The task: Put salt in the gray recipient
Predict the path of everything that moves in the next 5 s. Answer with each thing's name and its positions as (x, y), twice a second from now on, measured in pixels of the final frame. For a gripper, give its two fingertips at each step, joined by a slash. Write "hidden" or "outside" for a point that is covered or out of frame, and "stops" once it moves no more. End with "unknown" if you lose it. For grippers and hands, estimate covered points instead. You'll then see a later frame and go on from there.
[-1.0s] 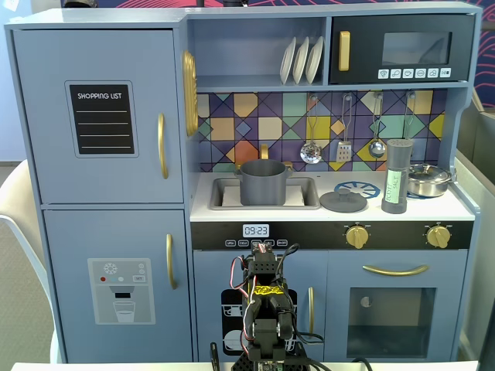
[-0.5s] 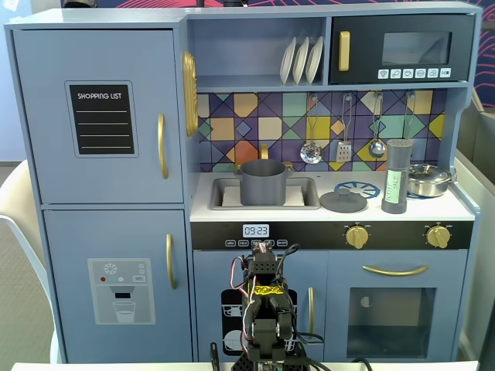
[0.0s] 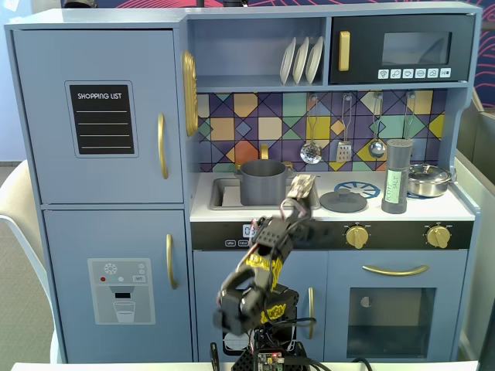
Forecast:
gray salt shaker with green label: (397, 176) (397, 176) (397, 176) (398, 174) (375, 160) (312, 132) (251, 136) (249, 138) (246, 127) stops
black robot gripper: (319, 229)/(335, 230) (360, 183)/(385, 182) (376, 176)/(406, 175) (387, 173)/(415, 173) (366, 159)/(386, 163) (308, 126)/(319, 140) (259, 128)/(244, 142) (257, 130)/(240, 143) (256, 121)/(237, 135) stops

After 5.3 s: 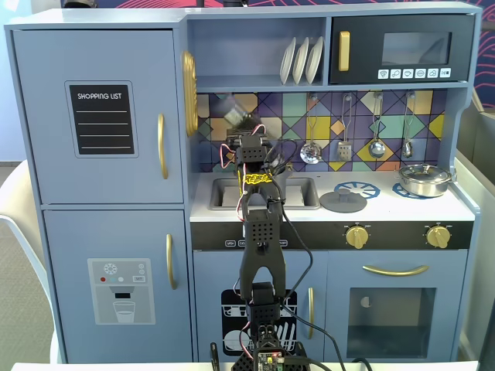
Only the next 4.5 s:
gray salt shaker with green label: (248, 128) (318, 124) (358, 135) (378, 156) (394, 174) stops
black robot gripper: (258, 122)/(240, 135) (313, 120)/(321, 133) (348, 132)/(368, 142) (369, 154)/(392, 157) (385, 172)/(411, 171) (384, 178)/(411, 177) (366, 194)/(393, 195) (301, 209)/(319, 214) (281, 232)/(292, 235) (260, 255)/(265, 255)

